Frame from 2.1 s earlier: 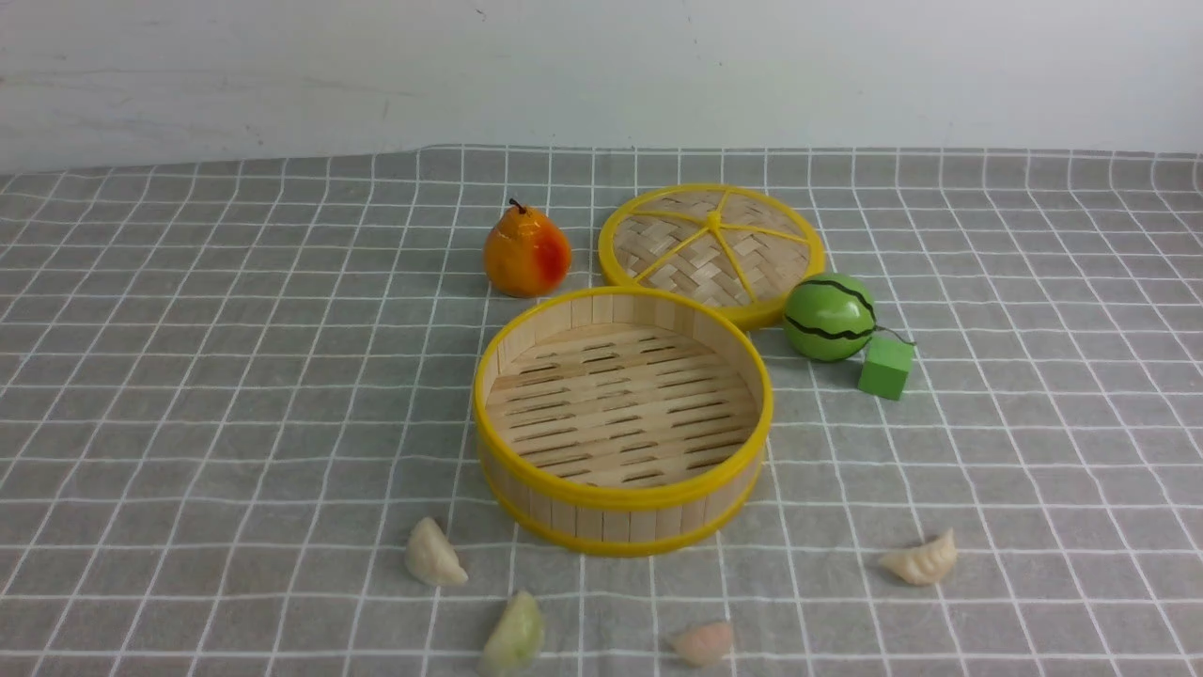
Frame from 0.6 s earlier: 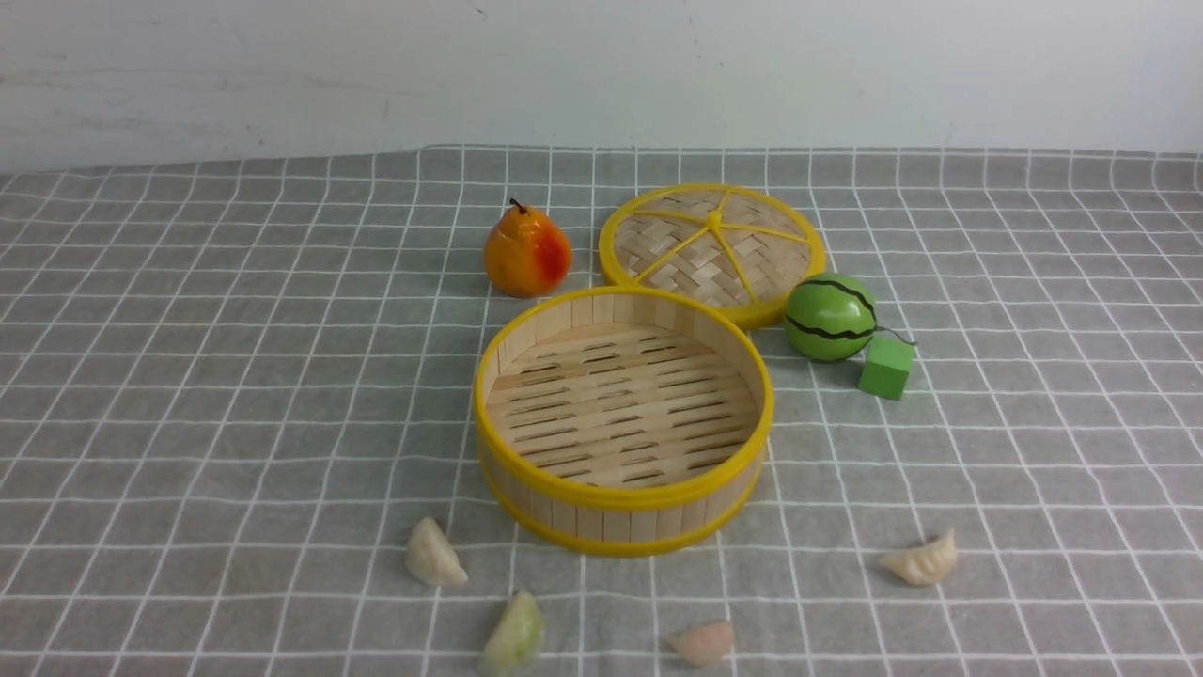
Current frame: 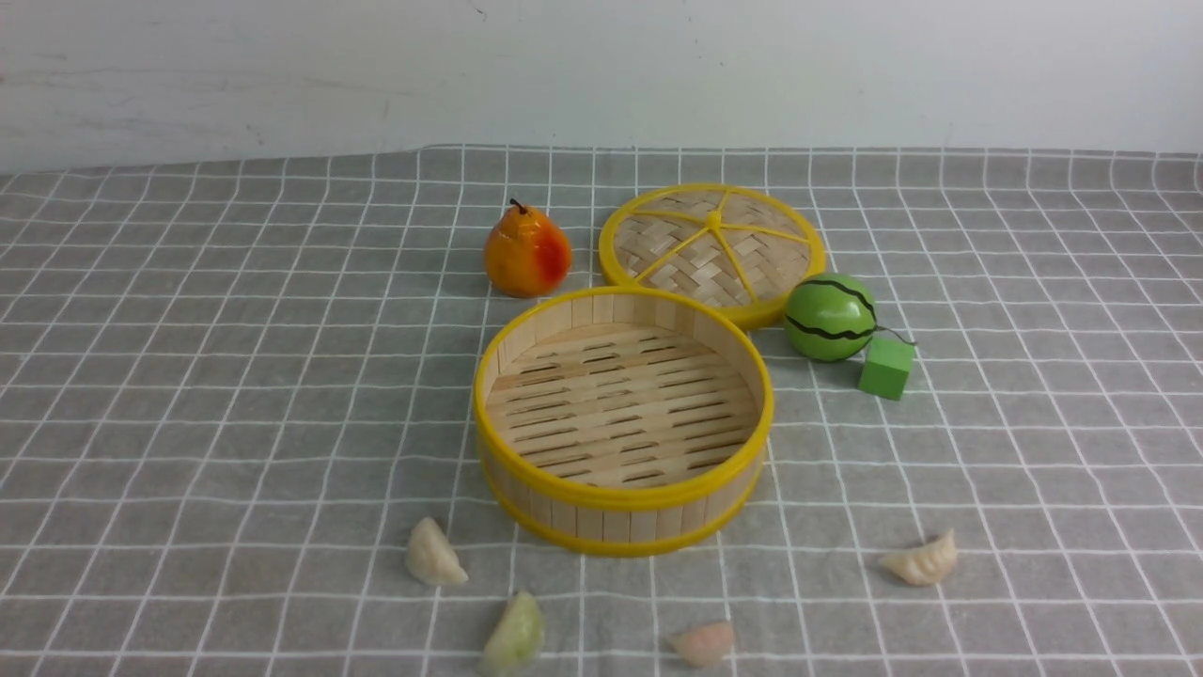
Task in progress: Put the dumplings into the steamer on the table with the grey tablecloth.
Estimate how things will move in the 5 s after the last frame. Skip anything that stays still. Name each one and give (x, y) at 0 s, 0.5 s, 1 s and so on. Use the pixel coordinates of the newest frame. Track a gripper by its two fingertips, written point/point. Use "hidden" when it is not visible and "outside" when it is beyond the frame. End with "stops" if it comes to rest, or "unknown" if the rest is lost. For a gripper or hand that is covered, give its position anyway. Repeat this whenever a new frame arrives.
white dumpling: (434, 555) (434, 555) (434, 555) (434, 555) (434, 555) (434, 555) (431, 555) (432, 540) (506, 468) (579, 395) (579, 393)
robot's left gripper: outside outside outside/(61, 656) (62, 579)/(70, 572) (111, 545)/(111, 545) (305, 525)/(405, 526) (380, 561)/(448, 547) (403, 503)/(446, 502) (567, 319)/(607, 321) (564, 385)/(603, 391) (499, 222)/(592, 231)
robot's right gripper: outside outside outside outside (1092, 661)/(1093, 660) outside outside outside outside/(1018, 674) outside outside

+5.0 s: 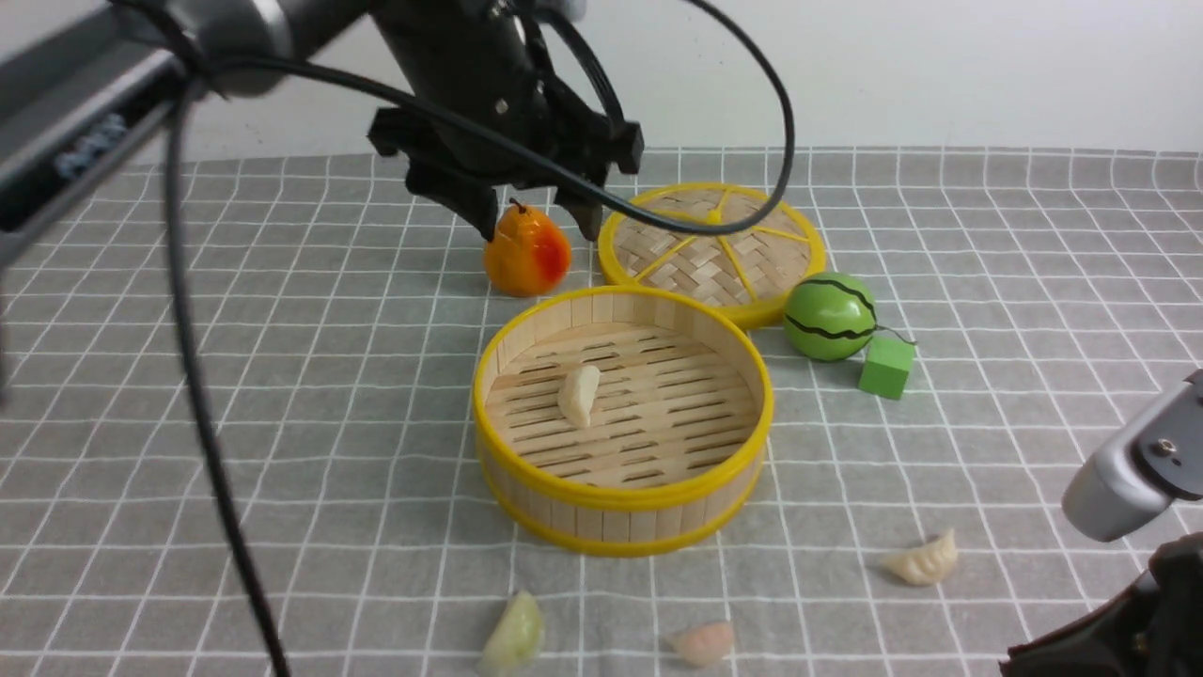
pale green dumpling: (515, 632) (515, 632) (515, 632) (583, 501) (650, 370) (647, 386) stops
pink dumpling: (703, 643) (703, 643) (703, 643) (703, 643) (703, 643) (703, 643) (703, 643) (703, 643) (703, 643) (701, 633) (692, 594)
robot's left gripper: (499, 222)/(592, 231) (419, 495)/(517, 530) (487, 612)/(565, 653) (526, 561)/(563, 577) (645, 367)/(679, 372) (619, 377)/(675, 382) (538, 85)/(595, 86) (304, 236)/(304, 236) outside outside outside
robot's right gripper: outside outside/(1004, 673) outside/(1004, 673) outside/(1004, 672) (993, 675)/(1003, 664) outside/(1005, 670) (970, 614)/(982, 601) (788, 632)/(796, 613) (732, 657)/(736, 585) (711, 675)/(705, 601) (676, 567)/(680, 544)

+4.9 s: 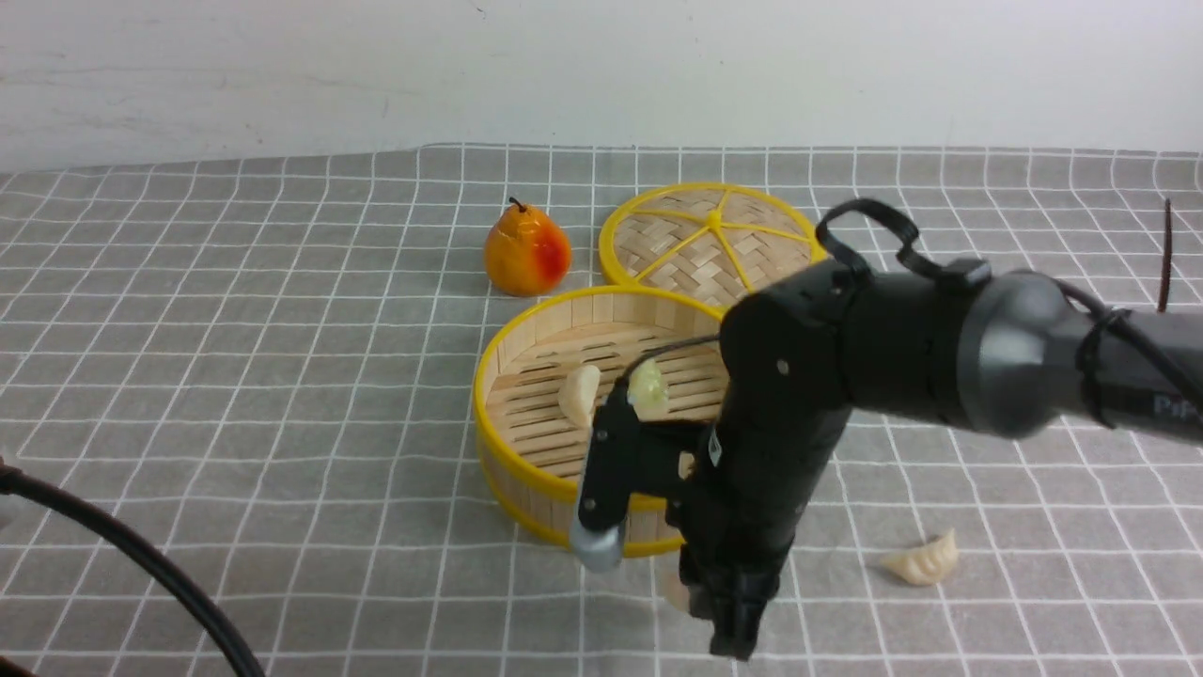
pink dumpling: (692, 594) hidden hidden (588, 449) stops
cream pleated dumpling: (923, 560) (923, 560) (923, 560) (923, 560) (923, 560) (910, 552) (888, 539) (831, 506) (672, 420) (669, 444) (669, 444)
robot's right gripper: (705, 618)/(706, 593) (589, 411)/(606, 396) (582, 470)/(607, 448) (644, 419)/(712, 365) (880, 532)/(953, 505) (904, 526)/(976, 533) (878, 573)/(924, 578) (809, 490)/(838, 486) (653, 435)/(678, 426) (641, 402)/(700, 382) (791, 258)/(796, 256)

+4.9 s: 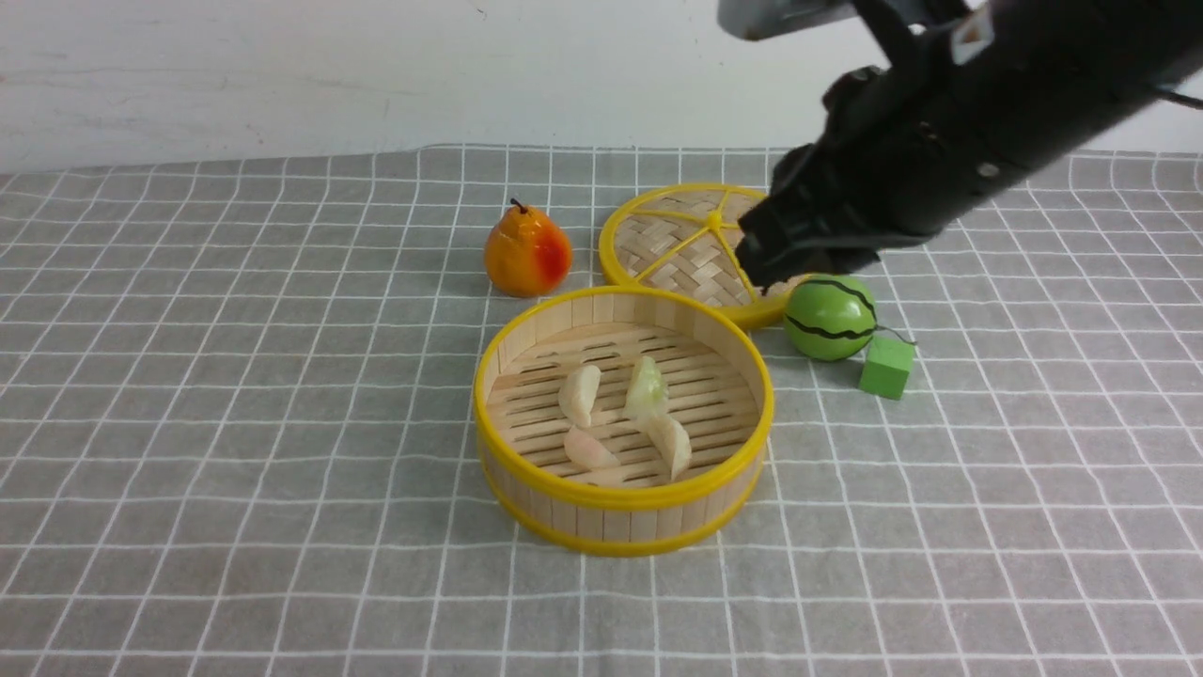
robot's right gripper: (749, 259)/(768, 251) (1025, 305)/(1025, 305) (1187, 378)/(1188, 377) outside outside outside stops

